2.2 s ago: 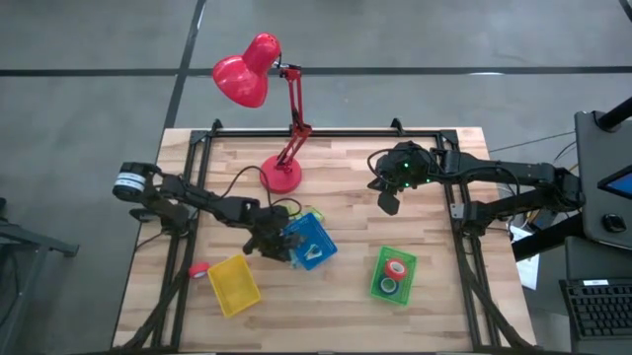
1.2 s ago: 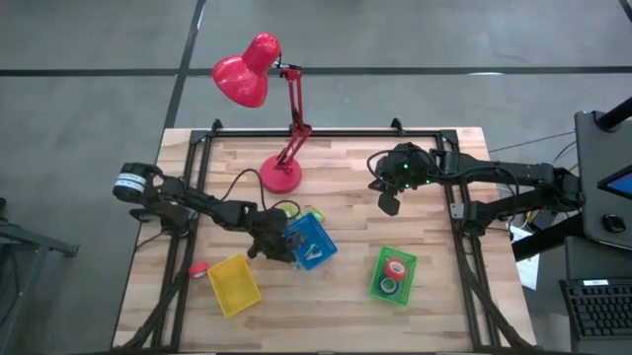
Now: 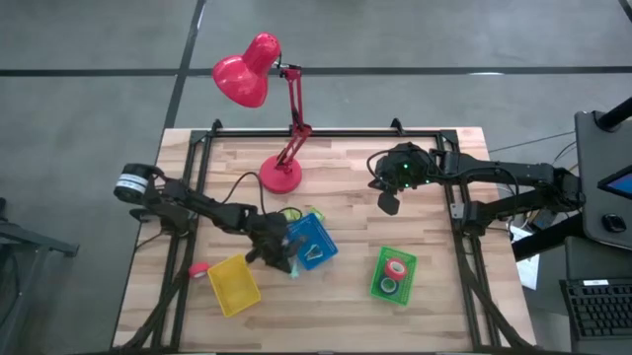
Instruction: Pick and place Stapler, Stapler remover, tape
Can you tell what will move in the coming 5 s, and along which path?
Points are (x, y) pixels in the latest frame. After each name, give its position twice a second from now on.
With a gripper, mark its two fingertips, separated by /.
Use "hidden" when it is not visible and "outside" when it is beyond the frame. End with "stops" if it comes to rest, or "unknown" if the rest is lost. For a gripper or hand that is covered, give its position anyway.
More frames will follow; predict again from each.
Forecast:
light blue staple remover: (293, 268) (305, 236) (308, 240) stops
small green stapler: (288, 213) (288, 213) (288, 213) (288, 213) (288, 213) (288, 213) (288, 213) (283, 214) (278, 215) (275, 219) (263, 242)
robot's left gripper: (293, 273)/(293, 273) (302, 239)/(302, 239) (306, 235)/(308, 234) (290, 207)/(296, 205) (270, 200)/(281, 200) (284, 203)/(300, 199) (281, 211)/(298, 208) (276, 210)/(286, 209) (275, 212)/(283, 213) (275, 211)/(281, 212) (268, 233)/(274, 233)
robot's right gripper: (369, 186)/(369, 186) (367, 184)/(367, 184) (364, 182)/(364, 182) (362, 176)/(362, 176) (363, 170)/(363, 170) (371, 171)/(371, 171) (377, 170)/(377, 170) stops

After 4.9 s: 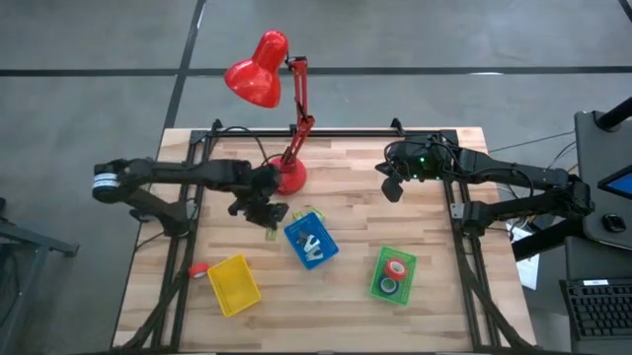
light blue staple remover: (310, 243) (310, 243) (310, 243) (310, 243) (310, 243) (310, 243) (311, 245) (313, 247) (315, 249) stops
small green stapler: (271, 233) (235, 278) stops
blue plastic basket: (311, 241) (311, 241) (311, 241) (311, 241) (311, 241) (311, 241) (313, 243) (315, 245) (317, 248) stops
robot's left gripper: (272, 227)/(277, 227) (237, 269)/(243, 272) (225, 274)/(235, 278) (242, 257)/(256, 260) (279, 209)/(290, 212) (296, 213)/(304, 216) (296, 213)/(301, 215) (303, 214)/(307, 216) (297, 219)/(301, 222) (303, 216)/(307, 219) (291, 208)/(302, 219)

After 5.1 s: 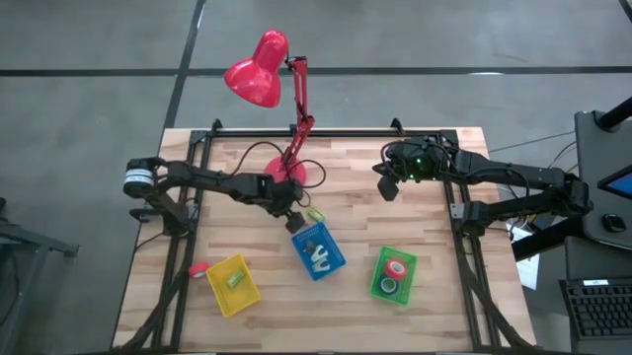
small green stapler: hidden (300, 216) (300, 216) (300, 216) hidden hidden hidden hidden (244, 291) stops
robot's left gripper: (292, 207)/(303, 220) (297, 210)/(305, 225) (300, 210)/(307, 225) (300, 213)/(306, 225) (299, 213)/(303, 222) (270, 223)/(274, 232) (237, 265)/(240, 274) (231, 279)/(235, 290) (227, 269)/(232, 286) (264, 223)/(263, 242) (298, 188)/(298, 206)

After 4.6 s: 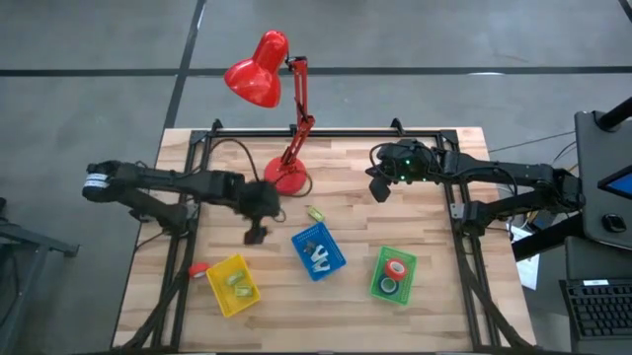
small green stapler: (316, 214) (316, 214) (316, 214) (316, 214) hidden hidden hidden hidden hidden hidden (226, 288)
robot's left gripper: (274, 211)/(272, 231) (301, 190)/(301, 207) (317, 202)/(312, 216) (320, 207)/(315, 220) (324, 207)/(321, 217) (320, 210)/(319, 212) (287, 209)/(287, 212) (243, 259)/(243, 262) (226, 283)/(227, 289) (210, 271)/(213, 285) (197, 265)/(201, 278)

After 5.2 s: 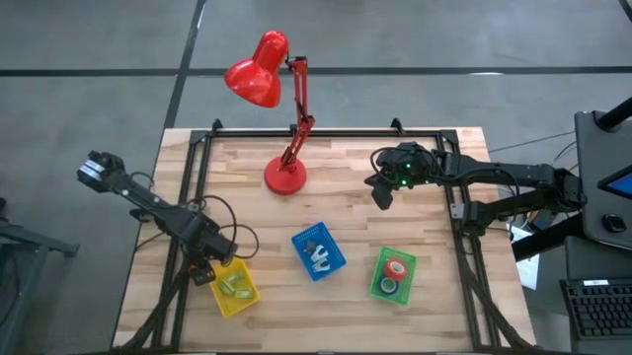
red tape roll: (199, 269) hidden hidden (206, 272) (283, 219) (335, 192) (345, 188) (347, 187) (349, 189) (350, 196) (368, 221)
robot's left gripper: (196, 264)/(200, 277) (197, 268)/(199, 278) (194, 271)/(195, 277) (187, 278)/(189, 283) (276, 217)/(279, 219) (331, 190)/(334, 194) (339, 185)/(342, 189) (333, 180)/(335, 183) (340, 189)/(341, 192) (340, 188)/(341, 192) (332, 190)/(336, 198)
robot's right gripper: (365, 182)/(365, 182) (365, 182)/(365, 182) (365, 181)/(365, 181) (363, 183)/(363, 183) (350, 186)/(350, 185) (357, 197)/(354, 193) (358, 197)/(354, 193) (361, 203)/(356, 198) (356, 191)/(351, 185) (356, 190)/(354, 188) (370, 222)/(368, 221)

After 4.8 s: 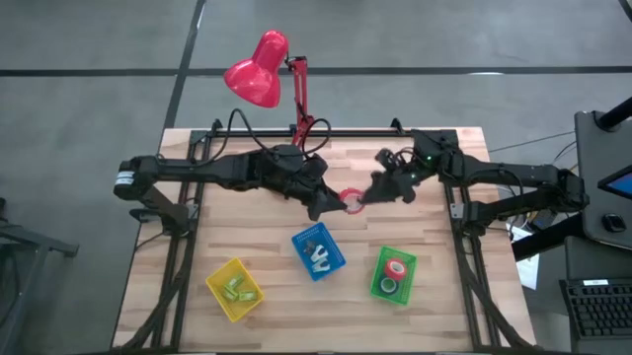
red tape roll: (352, 201) (392, 249) (399, 256) stops
robot's left gripper: (338, 190)/(340, 195) (318, 199)/(323, 209) (306, 203)/(310, 217) (302, 206)/(304, 221) (298, 222)/(298, 223) (269, 205)/(269, 205) (243, 199)/(243, 200) (233, 192)/(233, 192) stops
robot's right gripper: (361, 203)/(358, 201) (394, 248)/(396, 247) (406, 253)/(410, 250) (402, 260)/(412, 254) (399, 256)/(400, 254) (381, 213)/(381, 213) (386, 202)/(386, 202) (397, 219)/(397, 219) stops

